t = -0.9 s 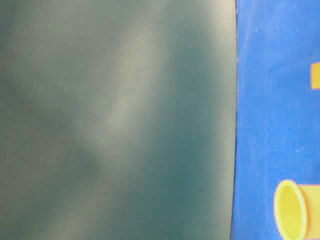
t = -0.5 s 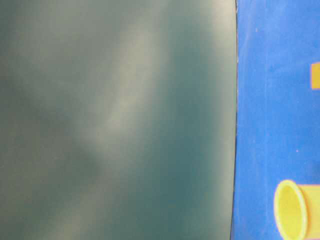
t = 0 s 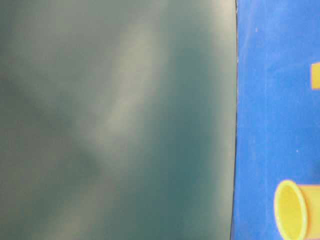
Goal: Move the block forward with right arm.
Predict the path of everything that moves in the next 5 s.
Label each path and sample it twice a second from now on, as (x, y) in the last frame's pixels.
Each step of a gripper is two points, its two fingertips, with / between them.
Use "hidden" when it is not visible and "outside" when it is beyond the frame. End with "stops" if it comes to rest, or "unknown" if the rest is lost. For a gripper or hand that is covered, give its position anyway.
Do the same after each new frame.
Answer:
orange block: (318, 76) (318, 76) (318, 76) (318, 76) (318, 76) (318, 76) (318, 76) (318, 76) (318, 76) (286, 64) (211, 41)
black robot gripper: outside outside (173, 26)/(168, 35) (265, 49)/(247, 60) (297, 56)/(274, 67) (312, 71)/(291, 81) (319, 80)/(306, 89) (319, 80)/(315, 88) (319, 79)/(319, 86) (305, 67)/(297, 74) (227, 44)/(222, 52)

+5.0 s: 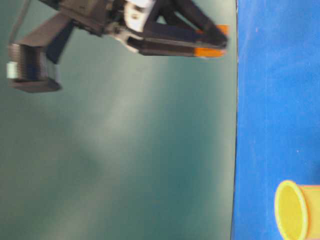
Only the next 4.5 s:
orange block: (211, 41) (179, 36) (147, 30) (111, 18) (92, 3) (79, 0) hidden hidden hidden hidden
black robot gripper: (227, 43)/(222, 52) (195, 39)/(190, 49) (164, 34)/(158, 46) (131, 15)/(130, 35) (118, 0)/(121, 18) (102, 0)/(110, 7) outside outside outside outside

